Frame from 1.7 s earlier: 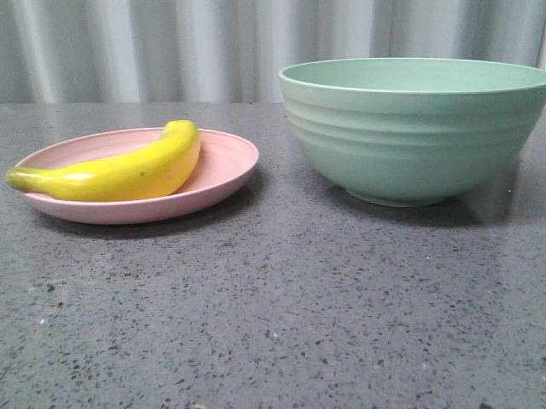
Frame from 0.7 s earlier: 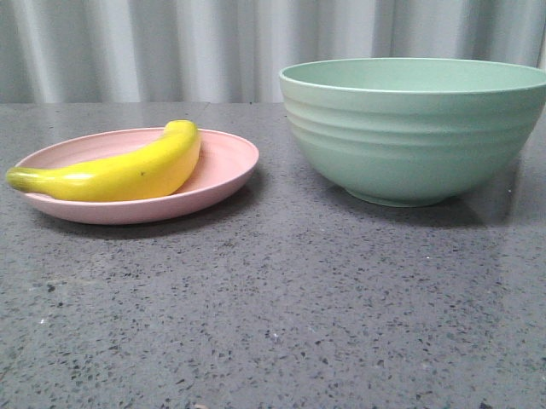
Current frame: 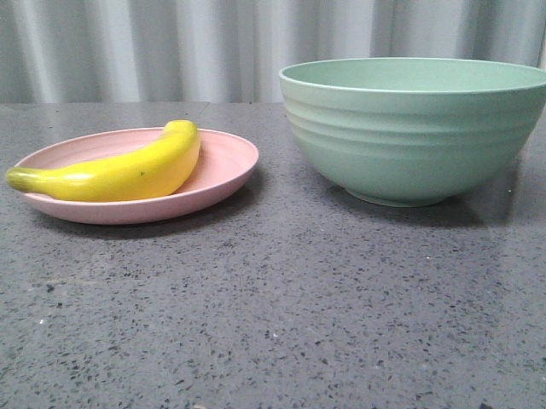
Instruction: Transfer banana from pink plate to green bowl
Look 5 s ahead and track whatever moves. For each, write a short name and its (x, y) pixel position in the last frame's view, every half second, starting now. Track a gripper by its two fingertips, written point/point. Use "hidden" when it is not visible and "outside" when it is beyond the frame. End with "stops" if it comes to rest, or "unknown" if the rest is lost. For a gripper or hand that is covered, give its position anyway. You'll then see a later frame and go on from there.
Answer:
yellow banana: (121, 170) (121, 170) (121, 170) (121, 170) (121, 170) (121, 170) (121, 170) (121, 170) (121, 170) (116, 170) (109, 170)
left gripper: outside outside outside outside outside outside outside outside (148, 159)/(89, 141) (148, 168)/(94, 148) (148, 183)/(102, 159)

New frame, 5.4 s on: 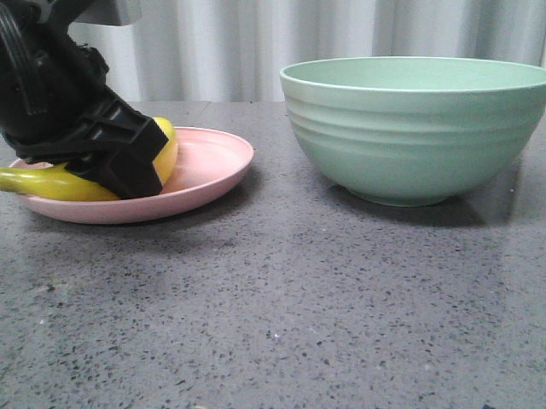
yellow banana: (102, 170) (176, 122) (250, 75) (310, 39) (317, 46) (358, 47) (400, 48) (422, 82) (404, 91) stops
left gripper: (148, 195)/(109, 168) (240, 149)/(196, 122) (331, 103)/(282, 76) (407, 65)/(354, 39) (422, 63)/(367, 38) outside outside outside outside outside outside
right gripper: outside outside outside (457, 24)/(451, 9) (440, 12)/(422, 3) outside outside (462, 10)/(442, 0) (467, 12)/(464, 0) outside outside

